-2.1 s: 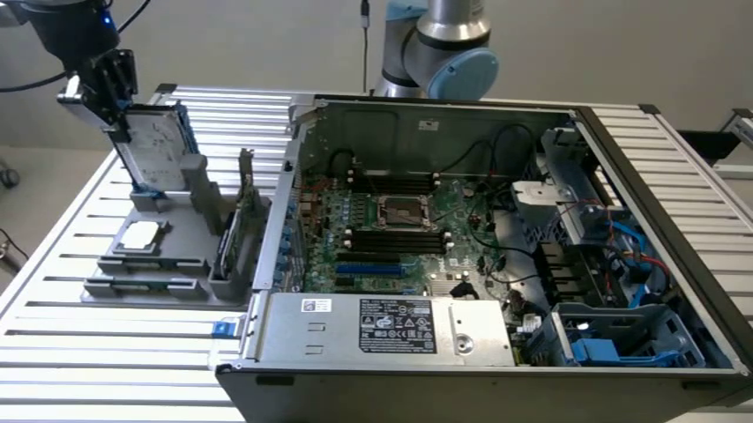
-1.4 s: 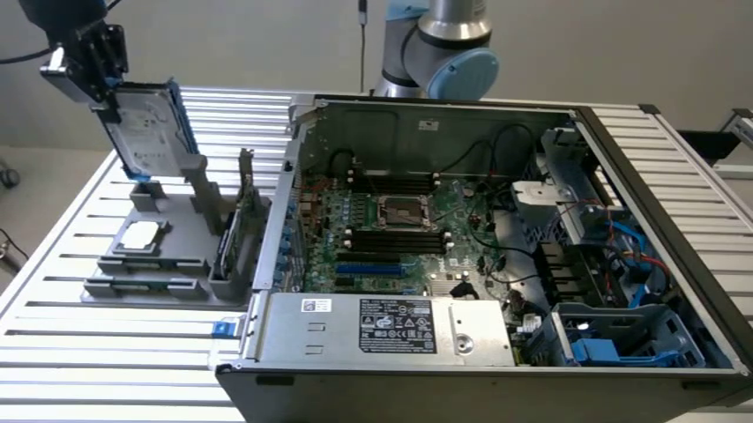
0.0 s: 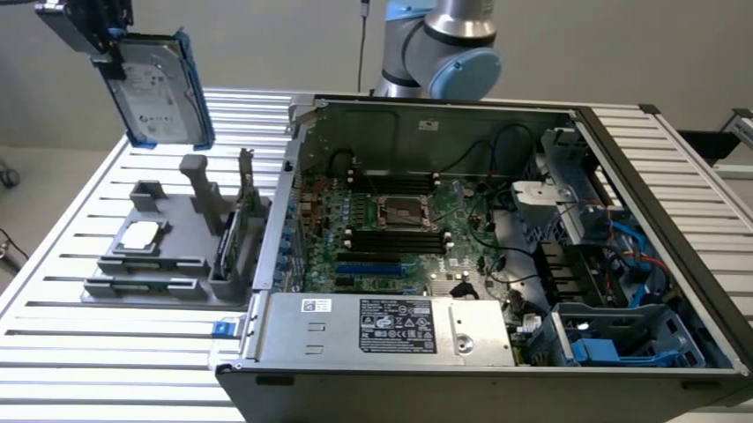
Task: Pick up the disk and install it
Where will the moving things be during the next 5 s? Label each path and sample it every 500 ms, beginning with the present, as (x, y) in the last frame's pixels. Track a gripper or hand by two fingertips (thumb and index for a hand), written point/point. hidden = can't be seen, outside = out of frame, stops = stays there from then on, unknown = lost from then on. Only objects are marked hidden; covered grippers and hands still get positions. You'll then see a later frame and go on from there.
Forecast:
hard disk in blue caddy: (160, 92) (172, 78) (184, 68) (198, 61) (211, 59) (223, 57) (238, 55) (254, 54) (270, 53) (286, 54) (302, 55)
gripper: (129, 76)/(122, 85) (141, 63)/(134, 72) (156, 52)/(149, 61) (170, 45)/(163, 54) (183, 43)/(177, 53) (197, 43)/(191, 52) (214, 40)/(209, 49) (231, 31)/(226, 41) (243, 32)/(239, 41) (258, 34)/(254, 43) (275, 31)/(272, 40)

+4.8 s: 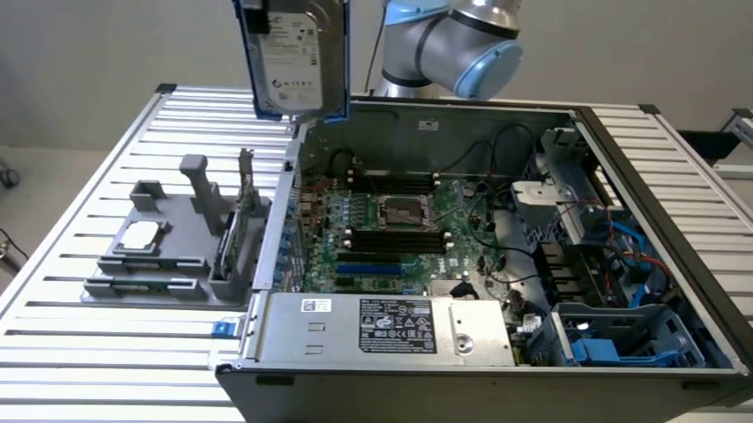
hard disk in blue caddy: (295, 54) (313, 56) (330, 58) (347, 61) (363, 64) (378, 67) (395, 70) (412, 74) (433, 77) (456, 83) (477, 88)
human hand: outside outside outside outside outside outside outside (184, 95)/(174, 107) (323, 87)/(312, 92) (474, 92)/(465, 98) outside
gripper: (268, 33)/(264, 43) (287, 30)/(284, 39) (302, 32)/(300, 42) (318, 36)/(317, 47) (332, 40)/(331, 51) (346, 45)/(345, 56) (362, 49)/(362, 61) (379, 54)/(379, 66) (397, 59)/(399, 71) (420, 64)/(422, 77) (445, 70)/(448, 83)

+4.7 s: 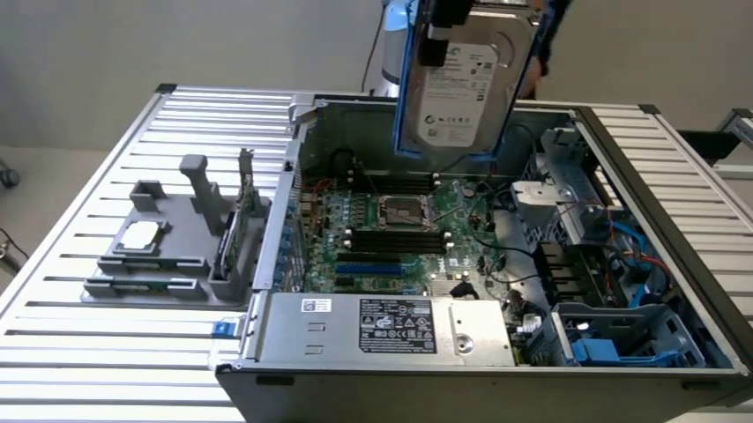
hard disk in blue caddy: (465, 85) (485, 91) (505, 97) (525, 104) (545, 110) (562, 118) (579, 126) (593, 134) (606, 140) (619, 147) (633, 155)
gripper: (429, 66)/(433, 79) (455, 72)/(459, 85) (481, 78)/(487, 92) (496, 85)/(502, 99) (507, 93)/(514, 108) (520, 102)/(527, 118) (532, 112)/(540, 129) (544, 120)/(554, 138) (559, 124)/(570, 142) (572, 130)/(583, 150) (583, 138)/(596, 159)

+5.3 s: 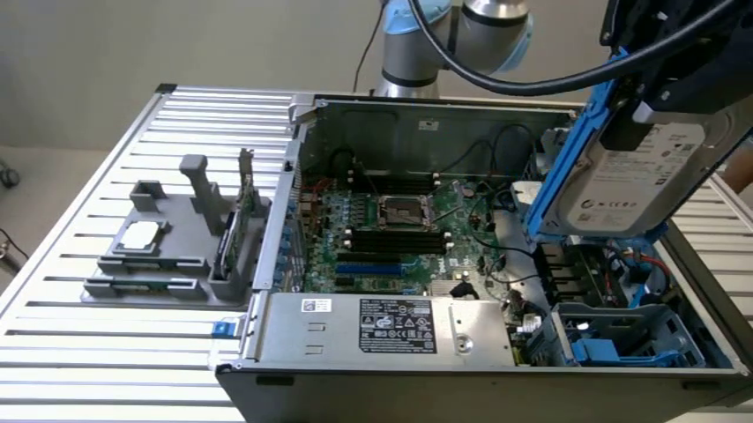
hard disk in blue caddy: (642, 161) (663, 174) (682, 190) (689, 204) (692, 219) (695, 234) (696, 247) (689, 255) (682, 261) (677, 264) (674, 266)
gripper: (595, 144)/(609, 165) (619, 155)/(634, 178) (644, 168)/(661, 192) (667, 186)/(685, 213) (677, 209)/(696, 237) (671, 220)/(690, 247) (664, 228)/(682, 256) (661, 236)/(678, 263) (655, 241)/(671, 269) (650, 245)/(666, 272) (647, 245)/(662, 272)

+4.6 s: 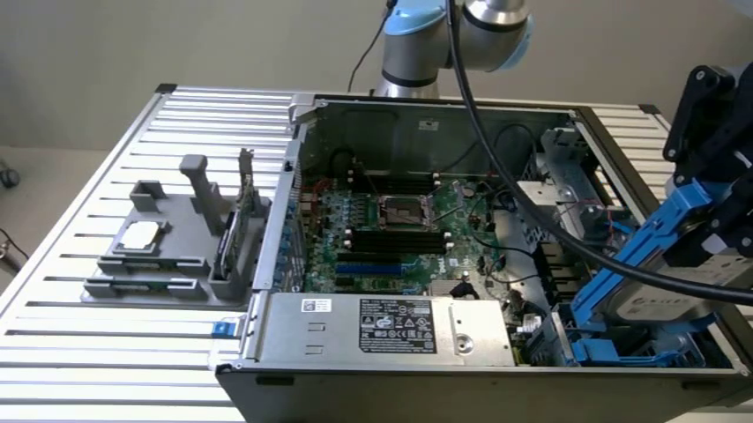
hard disk in blue caddy: (675, 264) (674, 266) (672, 267) (670, 269) (668, 269) (666, 270) (663, 272) (660, 274) (658, 276) stops
gripper: (649, 245)/(665, 272) (647, 245)/(662, 272) (646, 248)/(661, 275) (643, 251)/(658, 277) (641, 250)/(655, 276) (638, 251)/(652, 277) (635, 254)/(649, 280) (631, 256)/(645, 282) (628, 259)/(641, 284) (625, 262)/(638, 287) (623, 264)/(636, 289)

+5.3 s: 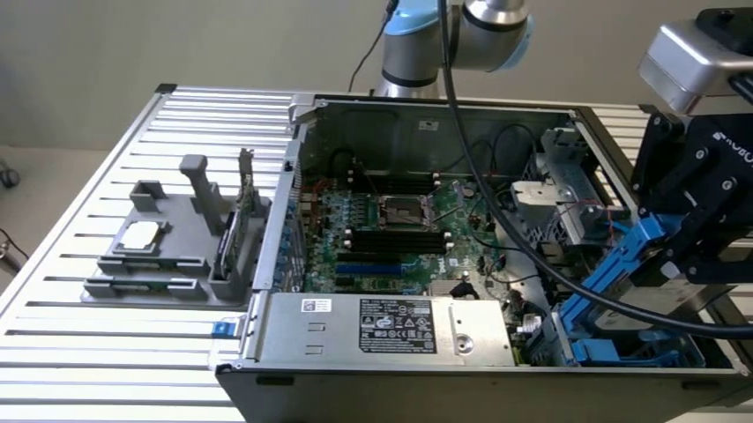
hard disk in blue caddy: (653, 281) (651, 282) (645, 290) (633, 309) (620, 327) (608, 345) stops
gripper: (621, 264)/(634, 289) (617, 261)/(629, 286) (616, 262)/(628, 286) (615, 260)/(629, 288) (614, 258)/(630, 290) (614, 259)/(630, 290) (623, 270)/(627, 277) (633, 273)/(633, 274) (645, 272)/(647, 276) (642, 263)/(654, 285) (642, 263)/(654, 285)

